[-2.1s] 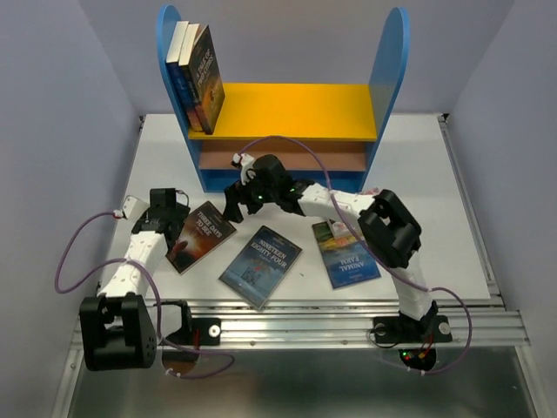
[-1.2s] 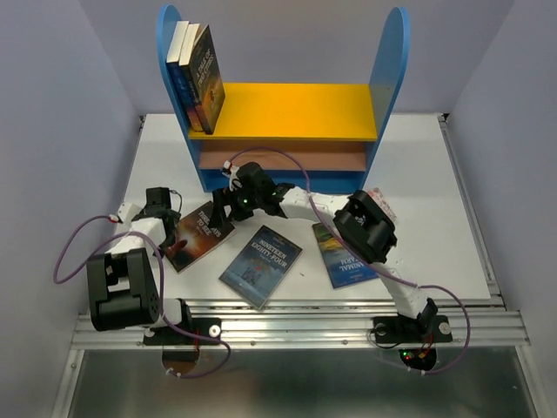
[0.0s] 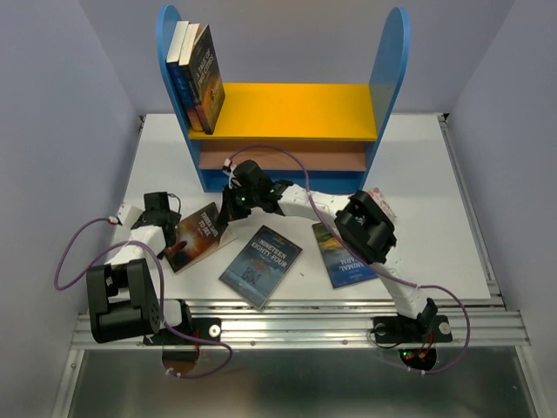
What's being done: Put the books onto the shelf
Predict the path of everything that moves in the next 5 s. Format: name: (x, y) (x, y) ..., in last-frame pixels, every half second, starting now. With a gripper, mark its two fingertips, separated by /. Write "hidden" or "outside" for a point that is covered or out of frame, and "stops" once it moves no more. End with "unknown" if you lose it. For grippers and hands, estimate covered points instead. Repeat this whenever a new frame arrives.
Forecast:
dark Three Days to See book: (197, 238) (221, 221) (249, 230) (264, 228) (272, 225) (275, 224) (273, 226) (271, 223) (269, 218) (265, 208) (263, 177)
robot's left gripper: (160, 249)/(172, 224) (183, 223)/(199, 202) (197, 204)/(218, 194) (227, 213)/(247, 218) (232, 198)/(251, 213) (253, 219)/(274, 226) (252, 218)/(275, 223) (249, 226)/(270, 228) (257, 222)/(259, 222) (251, 219)/(253, 219) (251, 191)/(254, 191)
robot's right gripper: (218, 223)/(218, 223) (245, 220)/(245, 220) (277, 223)/(277, 223) (286, 223)/(286, 223) (286, 206)/(286, 206) (288, 207)/(288, 207) (281, 201)/(281, 201) (279, 197)/(279, 197) (278, 197)/(278, 197) (277, 201)/(293, 178) (322, 170)/(352, 158)

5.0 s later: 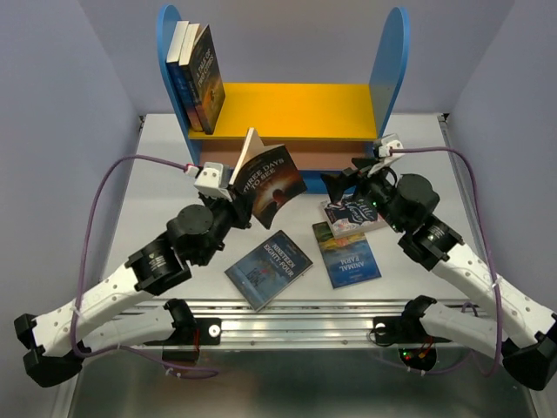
dark Three Days to See book: (263, 178) (268, 102) (249, 90) (230, 78) (220, 74) (215, 77) stops
robot's left gripper: (251, 191)/(254, 191) (253, 120)/(256, 121) (237, 91)/(240, 91) (215, 85)/(218, 84) (204, 90)/(219, 88) (210, 90)/(213, 90) (207, 98)/(210, 97) (202, 102)/(211, 100) (195, 101)/(213, 96) (195, 112)/(231, 104) (236, 217)/(262, 213)
robot's right gripper: (323, 170)/(352, 158) (336, 171)/(367, 162) (334, 172)/(365, 163) (331, 174)/(361, 164) (328, 175)/(359, 165) (327, 176)/(357, 166) (326, 176)/(356, 166) (324, 178)/(353, 167) (322, 179)/(351, 168) (320, 183)/(348, 172) (308, 232)/(331, 227)

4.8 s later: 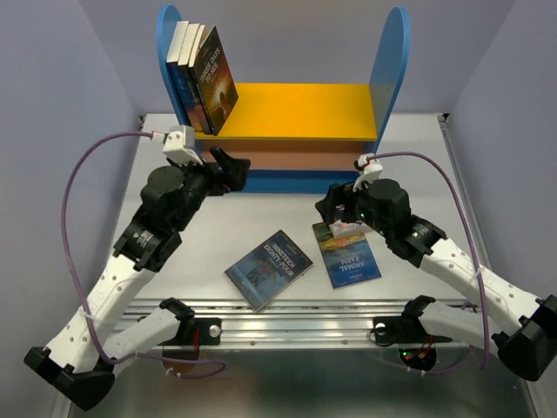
blue Nineteen Eighty-Four book: (269, 270) (269, 270) (266, 269) (261, 267) (262, 269) (260, 272) (275, 239) (301, 208) (300, 202) (295, 207) (289, 211)
robot's left gripper: (222, 164)/(251, 162) (239, 248)/(263, 243) (252, 254)/(273, 251) (269, 258)/(276, 257) (273, 260)/(276, 259) (264, 259)/(280, 257) (244, 224)/(268, 221) (255, 201)/(278, 208) (271, 200)/(281, 224) (267, 199)/(278, 222) (275, 201)/(278, 224)
robot's right gripper: (316, 204)/(342, 196) (300, 260)/(322, 262) (282, 256)/(303, 262) (266, 235)/(286, 239) (267, 241)/(279, 241) (274, 242)/(275, 242) (287, 217)/(288, 217) (311, 187)/(311, 187) (310, 180)/(310, 179) (306, 186)/(307, 185) (304, 187)/(304, 187)

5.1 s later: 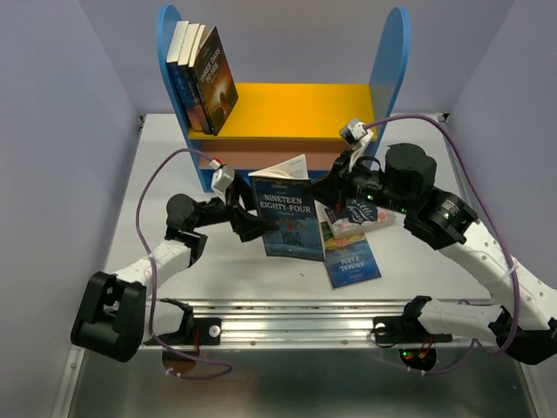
blue Nineteen Eighty-Four book: (288, 212) (278, 199) (258, 150) (235, 84) (225, 81) (220, 80) stops
robot's left gripper: (276, 203)/(278, 225) (272, 211)/(272, 215) (247, 168)/(251, 171) (232, 96)/(238, 97) (220, 94)/(226, 94) (213, 91)/(219, 90) (213, 91)/(219, 90) (208, 96)/(219, 93) (205, 102)/(223, 97) (190, 101)/(215, 91) (216, 120)/(251, 121)
robot's right gripper: (303, 187)/(303, 187) (299, 173)/(300, 173) (309, 161)/(342, 155) (338, 156)/(374, 158) (334, 159)/(370, 160) (336, 159)/(372, 159) (336, 158)/(372, 159) (335, 159)/(370, 159) (332, 160)/(366, 160) (329, 162)/(363, 160) (322, 177)/(354, 176)

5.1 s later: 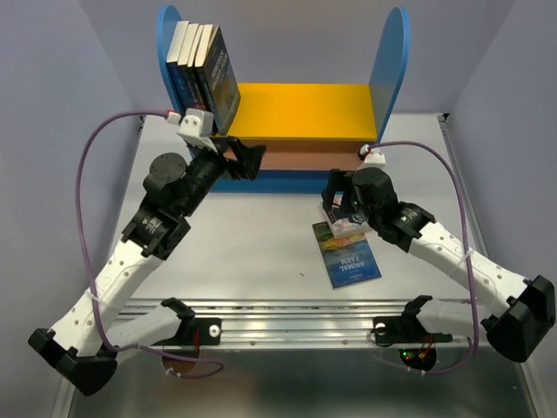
floral Little Women book: (357, 212) (357, 212) (357, 212) (357, 212) (357, 212) (357, 212) (360, 216) (368, 200) (331, 227) (319, 237) (319, 225)
robot's left gripper: (236, 138)/(267, 145) (287, 205)/(308, 212) (301, 215)/(321, 214) (308, 215)/(329, 213) (318, 214)/(335, 212) (324, 216)/(337, 215) (324, 219)/(337, 219) (309, 198)/(331, 205) (278, 191)/(298, 207) (289, 210)/(300, 230) (268, 204)/(283, 223)
robot's right gripper: (326, 191)/(356, 192) (360, 213)/(380, 230) (363, 215)/(377, 235) (364, 214)/(375, 235) (364, 209)/(372, 230) (365, 213)/(368, 227) (367, 221)/(368, 226) (374, 205)/(378, 207) (345, 229)/(346, 226) (335, 236)/(335, 231) (335, 221)/(336, 217)

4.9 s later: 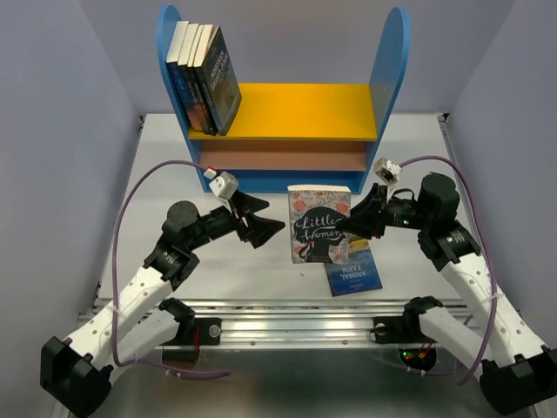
floral Little Women book: (319, 225) (317, 225) (315, 227) (301, 191) (273, 121) (250, 90) (235, 85) (227, 84) stops
robot's left gripper: (269, 203)/(284, 222) (281, 207)/(292, 227) (301, 215)/(303, 222) (289, 192)/(293, 197) (251, 100)/(260, 101) (237, 91)/(247, 90) (222, 83)/(231, 82) (216, 82)/(225, 81) (213, 85)/(223, 83) (210, 92)/(226, 88) (208, 102)/(236, 95)
robot's right gripper: (336, 225)/(337, 220) (333, 224)/(334, 219) (331, 224)/(332, 220) (332, 205)/(347, 189) (347, 186)/(372, 179) (347, 188)/(371, 182) (346, 189)/(370, 183) (345, 190)/(369, 184) (344, 191)/(368, 184) stops

